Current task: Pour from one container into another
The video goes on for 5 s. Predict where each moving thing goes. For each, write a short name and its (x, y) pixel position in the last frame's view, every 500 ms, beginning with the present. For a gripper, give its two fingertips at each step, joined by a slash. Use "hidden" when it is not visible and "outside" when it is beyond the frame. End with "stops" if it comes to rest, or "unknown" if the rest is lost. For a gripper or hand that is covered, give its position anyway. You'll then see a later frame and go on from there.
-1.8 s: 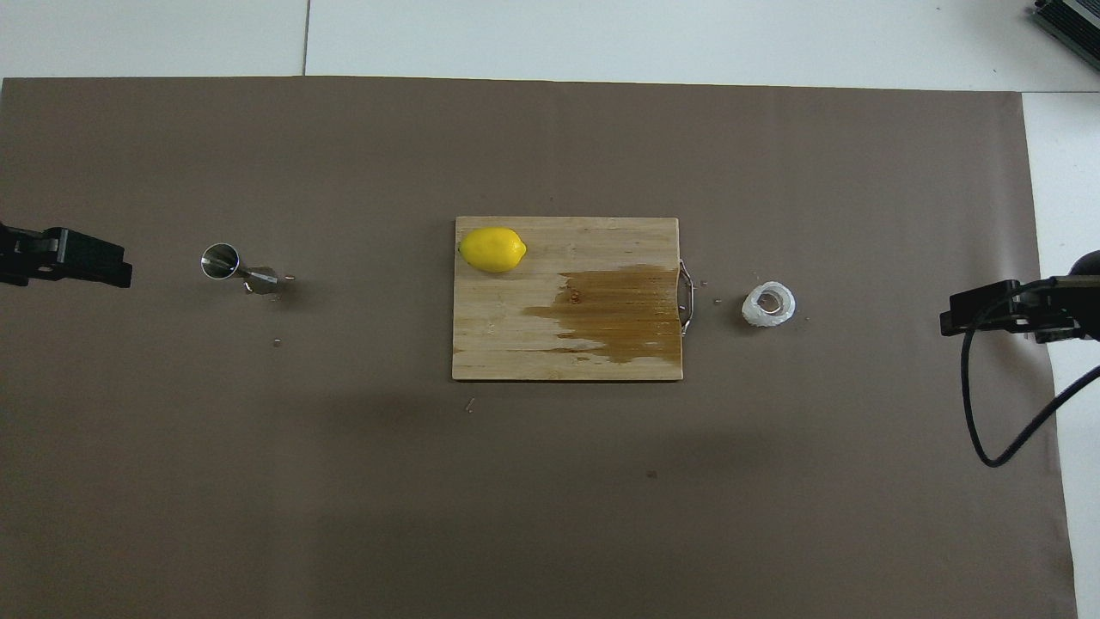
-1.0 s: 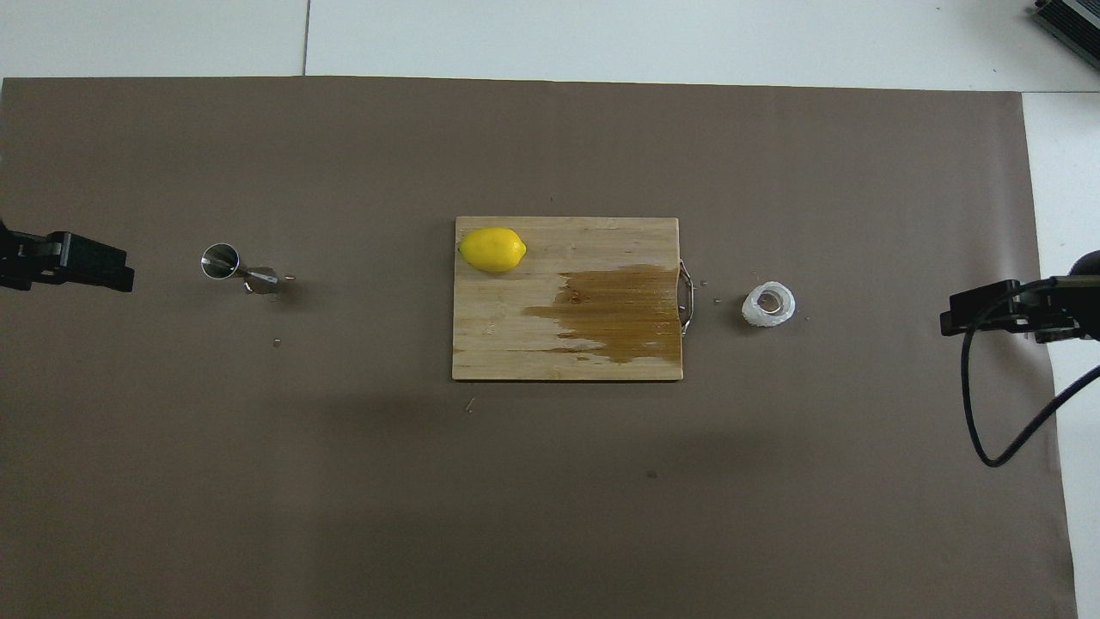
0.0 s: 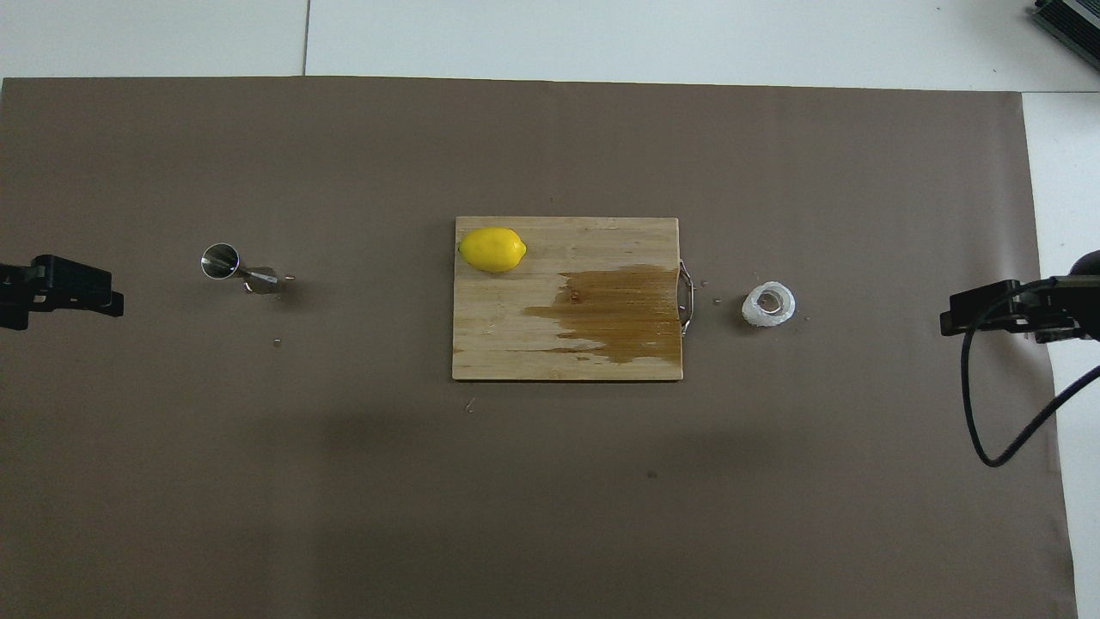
robot's left gripper: (112, 304)/(21, 317) (109, 299)/(19, 313) (137, 306)/(51, 329) (177, 349)/(101, 385) (194, 353)/(139, 409) (223, 315)/(191, 387) (214, 275)/(192, 347) (182, 215)/(176, 288) (210, 227)/(203, 294) (223, 231)/(217, 295) (225, 232)/(219, 295)

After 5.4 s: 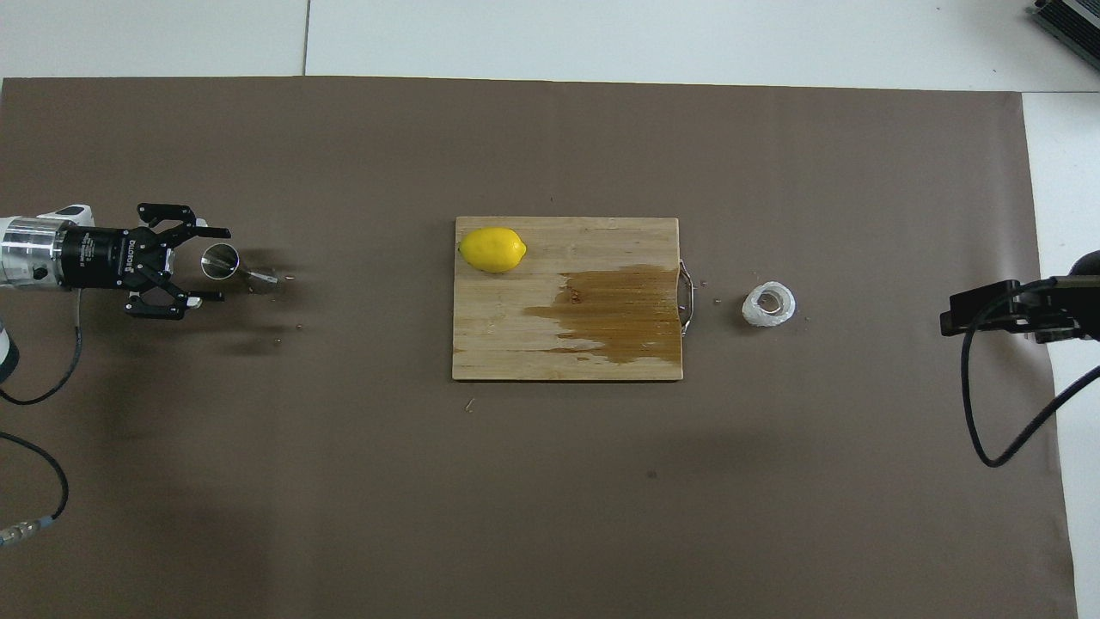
steel jigger: (239, 268) (239, 268) (239, 268) (239, 268) (239, 270) (241, 269) (246, 264) (256, 253) (270, 245) (290, 240) (325, 236)
robot's left gripper: (226, 235)/(221, 293) (227, 237)/(223, 289) (226, 235)/(223, 286) (229, 238)/(226, 281) (230, 242)/(228, 276) (230, 241)/(229, 275) (233, 237)/(232, 270) (246, 227)/(244, 260) (262, 221)/(261, 254) (285, 217)/(284, 250) (322, 211)/(320, 245)

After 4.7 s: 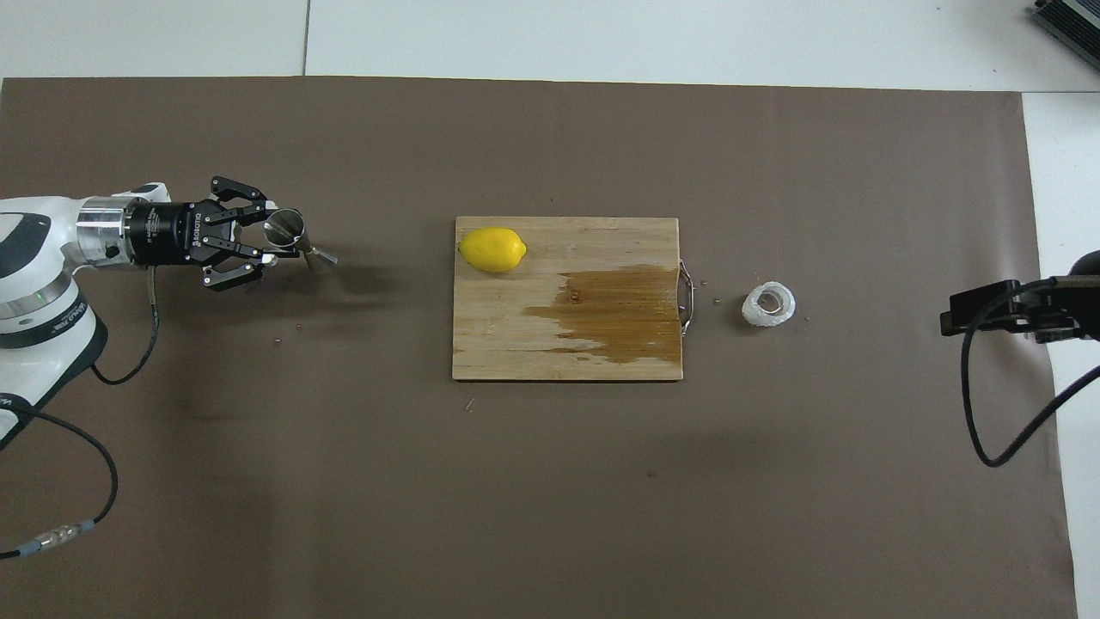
steel jigger: (301, 239) (343, 234) (396, 228) (458, 234) (541, 262) (582, 278) (603, 292) (607, 306) stops
robot's left gripper: (296, 216)/(294, 249) (343, 208)/(340, 242) (395, 200)/(393, 235) (462, 207)/(462, 242) (543, 237)/(549, 270) (579, 254)/(590, 284) (599, 273)/(612, 301) (600, 288)/(613, 314) (599, 291)/(612, 316) (600, 293)/(613, 318) (582, 278)/(609, 329)

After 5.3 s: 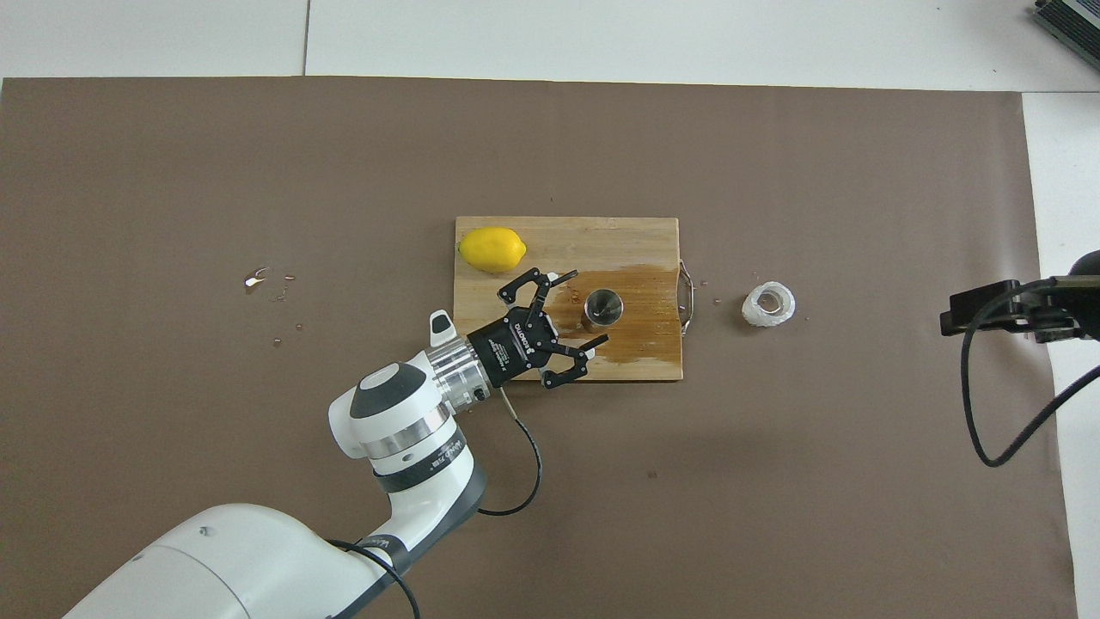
robot's left gripper: (575, 271)/(604, 330) (567, 250)/(597, 312) (580, 242)/(610, 312) (561, 241)/(580, 323) (511, 248)/(508, 327) (480, 269)/(444, 331) (387, 268)/(328, 302) (263, 270)/(185, 274) (192, 289)/(105, 294) (154, 287)/(62, 294) (155, 303)/(62, 309)
robot's right gripper: (1038, 331)/(949, 324) (1038, 331)/(949, 324) (1038, 331)/(949, 324) (1037, 323)/(951, 330) (1039, 287)/(980, 341) (972, 272)/(955, 340) (867, 264)/(862, 326) (807, 283)/(809, 341) (776, 276)/(778, 334) (766, 279)/(769, 336) (754, 283)/(757, 330)

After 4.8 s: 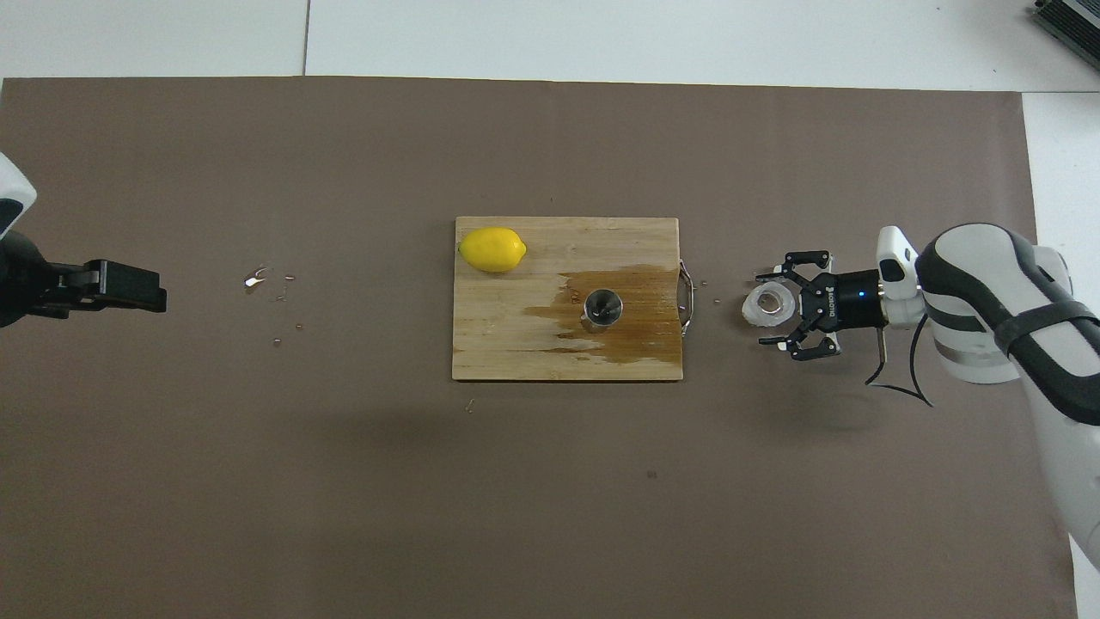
small white cup: (768, 304) (768, 304) (759, 282) (716, 280) (679, 285) (650, 288) (634, 298) stops
robot's right gripper: (756, 280)/(760, 337) (752, 289)/(754, 319) (747, 269)/(746, 300) (705, 268)/(702, 301) (681, 273)/(676, 307) (661, 278)/(655, 313) (648, 284)/(645, 320) (655, 284)/(653, 321) stops

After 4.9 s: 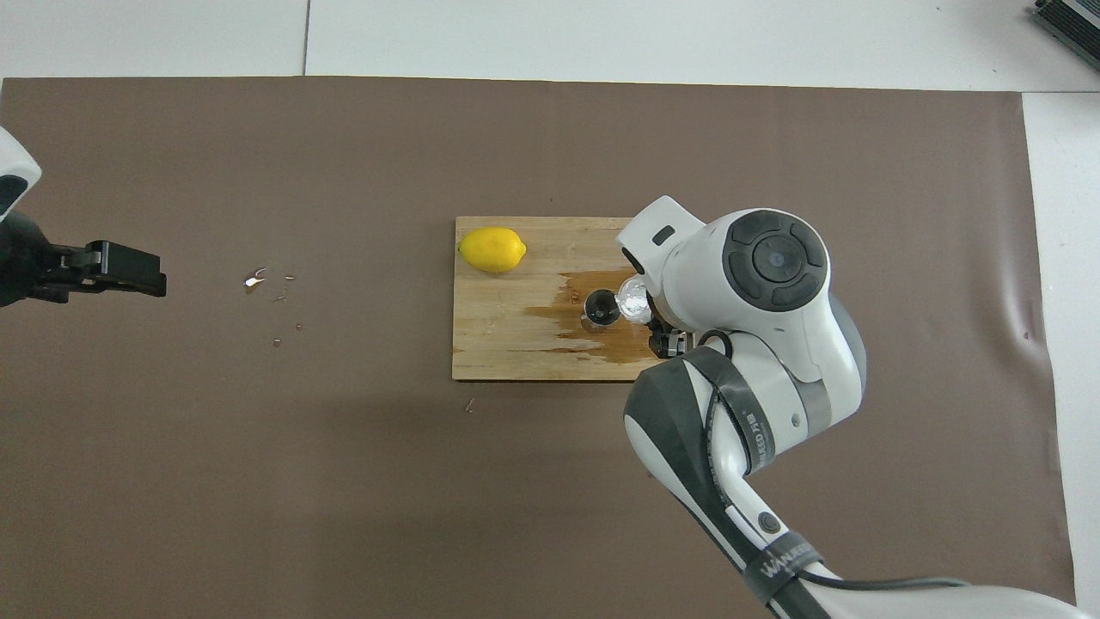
small white cup: (636, 299) (631, 298) (662, 281) (722, 265) (766, 285) (774, 309) stops
robot's right gripper: (656, 281)/(654, 318) (642, 281)/(644, 317) (663, 265)/(667, 301) (712, 248)/(715, 285) (753, 269)/(756, 303) (755, 293)/(758, 325) (761, 295)/(764, 328) (765, 268)/(769, 329) (808, 269)/(806, 333) (859, 278)/(837, 341) (890, 303)/(833, 344)

